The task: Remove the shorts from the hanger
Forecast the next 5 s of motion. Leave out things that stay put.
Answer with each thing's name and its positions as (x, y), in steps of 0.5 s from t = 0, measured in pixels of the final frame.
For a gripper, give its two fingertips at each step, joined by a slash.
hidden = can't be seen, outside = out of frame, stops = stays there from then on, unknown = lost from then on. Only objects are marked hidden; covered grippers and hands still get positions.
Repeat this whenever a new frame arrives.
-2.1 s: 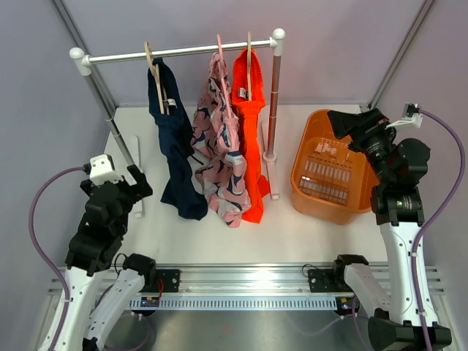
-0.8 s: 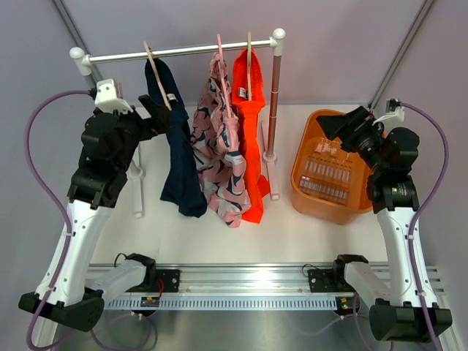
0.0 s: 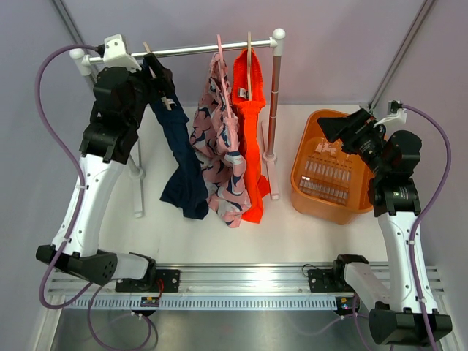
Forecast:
navy blue shorts: (178, 148) (178, 148) (178, 147) (176, 147) (171, 151) (168, 175) (168, 209) (174, 218) (176, 215) stops
beige hanger: (161, 88) (161, 89) (161, 89) (161, 89) (155, 94) (159, 127) (176, 175) (189, 193) (194, 181) (194, 177) (190, 180)
pink patterned shorts: (221, 146) (221, 146) (221, 146) (221, 146) (221, 146) (221, 147) (224, 148) (232, 151) (235, 153) stops
robot's left gripper: (144, 79)/(169, 71) (150, 84)/(174, 77) (153, 84)/(167, 80) (157, 80)/(158, 79) (150, 74)/(151, 74) (157, 114)/(159, 114) (188, 169)/(189, 170) (203, 184)/(204, 184) (204, 171)/(205, 171) (212, 158)/(213, 158) (201, 165)/(202, 166)
robot's right gripper: (320, 119)/(336, 127) (321, 120)/(336, 128) (320, 119)/(335, 128) (318, 120)/(333, 128) (315, 122)/(331, 129) (304, 128)/(320, 131) (266, 161)/(282, 153) (232, 187)/(248, 174) (223, 197)/(242, 183) (221, 209)/(241, 193) (229, 178)/(253, 168)

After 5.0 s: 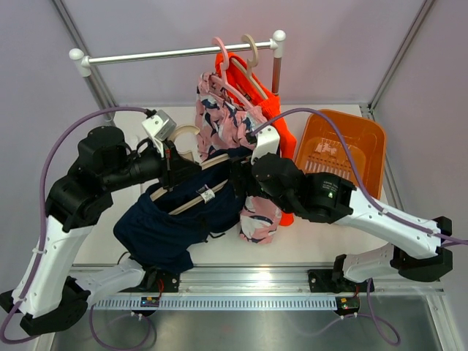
navy blue shorts: (177, 214) (178, 216) (182, 211) (184, 206) (179, 206) (183, 215) (199, 226) (300, 174) (363, 133) (341, 125) (346, 121)
beige hanger: (190, 180) (190, 181) (191, 174) (191, 169) (184, 166) (182, 154) (177, 137) (164, 137) (164, 144) (166, 147) (168, 150)
pink patterned shorts: (237, 154) (235, 154) (235, 150) (234, 144) stops
robot's left gripper: (201, 166)/(202, 167) (200, 169)/(201, 170) (197, 168)/(198, 169) (190, 172)/(191, 172) (174, 170)/(175, 171) (179, 149)/(180, 150) (167, 121)/(168, 121) (155, 124)/(156, 124) (156, 129)/(157, 129) (160, 131)/(161, 131) (161, 132)/(162, 132)
robot's right gripper: (230, 176)/(253, 167) (232, 161)/(232, 161) (251, 143)/(251, 143) (254, 132)/(254, 132) (247, 135)/(247, 135) (231, 151)/(231, 151) (213, 174)/(213, 174) (340, 67)/(340, 67) outside outside (428, 29)/(428, 29)

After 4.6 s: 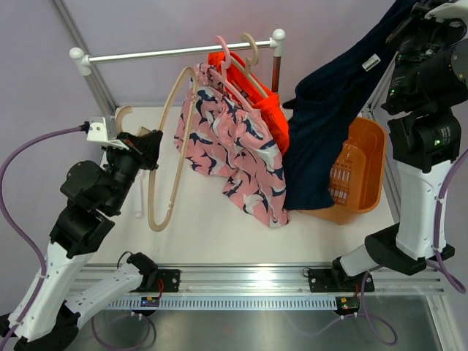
navy blue shorts: (335, 116) (349, 123) (370, 126) (373, 122) (360, 116) (336, 147) (330, 159) (326, 167) stops
beige hanger: (166, 147) (168, 151) (170, 153) (171, 154) (172, 155) (175, 160) (171, 151) (165, 133) (156, 108) (146, 97) (143, 100)
robot's left gripper: (160, 131)/(161, 131) (162, 133)/(164, 133) (166, 136)/(167, 136) (169, 137)/(171, 137) (169, 138)/(171, 138) (172, 141)/(174, 141) (174, 135)/(175, 135) (161, 104)/(162, 103) (155, 81)/(156, 81) (137, 74)/(138, 74) (137, 78)/(139, 78)
robot's right gripper: outside (416, 37)/(416, 37) (465, 23)/(465, 23) outside (435, 10)/(435, 10) (365, 110)/(365, 110) (337, 143)/(347, 150) (333, 134)/(347, 142) (329, 128)/(343, 136) (327, 127)/(341, 134) (325, 127)/(339, 134)

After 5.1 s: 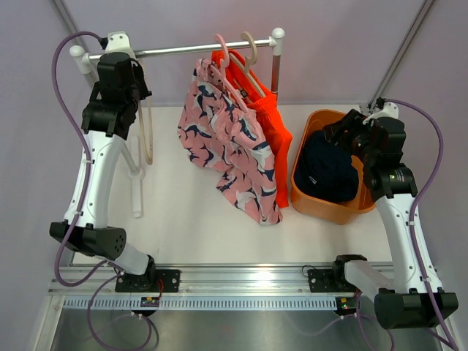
beige hanger: (143, 101) (141, 102) (135, 112) (138, 101) (134, 104) (134, 109) (136, 106) stops
robot's left gripper: (136, 83)/(140, 82) (127, 94)/(140, 92) (107, 85)/(123, 81) (180, 78)/(199, 80) (215, 81)/(235, 83) (222, 83)/(238, 84) (210, 81)/(223, 81) (206, 76)/(223, 76) (215, 75)/(231, 75) (218, 78)/(232, 79) (222, 79)/(223, 79)
robot's right gripper: (325, 127)/(339, 134) (323, 128)/(337, 134) (315, 130)/(330, 135) (313, 129)/(328, 134) (318, 134)/(334, 138) (320, 135)/(336, 140) stops

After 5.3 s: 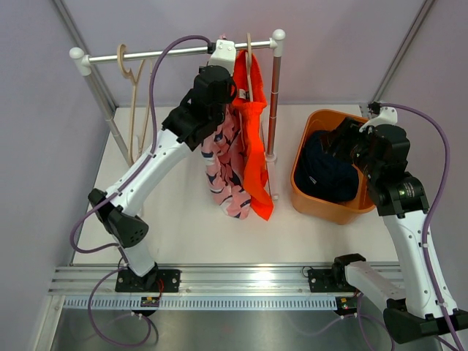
pink patterned shorts: (224, 142) (199, 145) (181, 166) (176, 189) (173, 193) (170, 194) (171, 193) (173, 191) (169, 193) (166, 195) (166, 196)
pink hanger: (222, 83) (198, 86) (182, 114) (179, 142) (175, 147) (170, 149) (171, 148) (173, 146) (168, 147) (165, 150) (164, 151)
robot's left gripper: (216, 80)/(217, 80) (194, 79)/(195, 79) (180, 109)/(180, 110) (186, 141)/(187, 141) (181, 143)/(181, 143) (177, 146)/(178, 146) (175, 147)/(175, 148) (173, 149)/(173, 149) (166, 153)/(167, 153) (161, 156)/(161, 156) (158, 157)/(159, 157)
robot's right gripper: (322, 136)/(338, 141) (321, 136)/(337, 140) (286, 136)/(300, 135) (217, 137)/(234, 131) (196, 133)/(214, 127) (197, 127)/(210, 124) (210, 113)/(210, 113) (229, 95)/(229, 95) (223, 97)/(223, 97) (223, 101)/(223, 101) (223, 103)/(223, 103)

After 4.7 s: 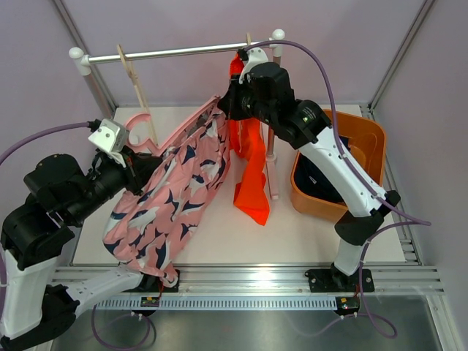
beige hanger: (140, 102) (140, 102) (140, 102) (141, 102) (146, 99) (153, 106) (157, 105) (148, 100) (146, 101) (142, 104) (138, 107)
pink patterned shorts: (166, 196) (166, 196) (174, 190) (168, 209) (177, 210) (179, 211) (185, 235) (308, 154) (362, 132) (357, 132) (358, 132)
pink hanger: (164, 151) (165, 151) (167, 136) (163, 121) (176, 113) (157, 87) (157, 82) (173, 122) (173, 132) (176, 138) (177, 139)
robot's left gripper: (159, 157)/(160, 158) (158, 157)/(159, 157) (157, 146)/(157, 147) (153, 132)/(154, 132) (170, 118)/(171, 118) (153, 89)/(154, 89) (152, 79)/(153, 79) (169, 115)/(170, 115) (172, 126)/(173, 127) (174, 129)/(175, 129) (176, 130)/(176, 130)
robot's right gripper: (222, 103)/(222, 103) (225, 103)/(225, 103) (236, 109)/(236, 109) (199, 167)/(199, 167) (197, 186)/(197, 186) (194, 223)/(194, 223) (218, 208)/(218, 208) (356, 66)/(356, 66) (418, 19)/(418, 19) (451, 9)/(451, 9) (434, 20)/(434, 20)

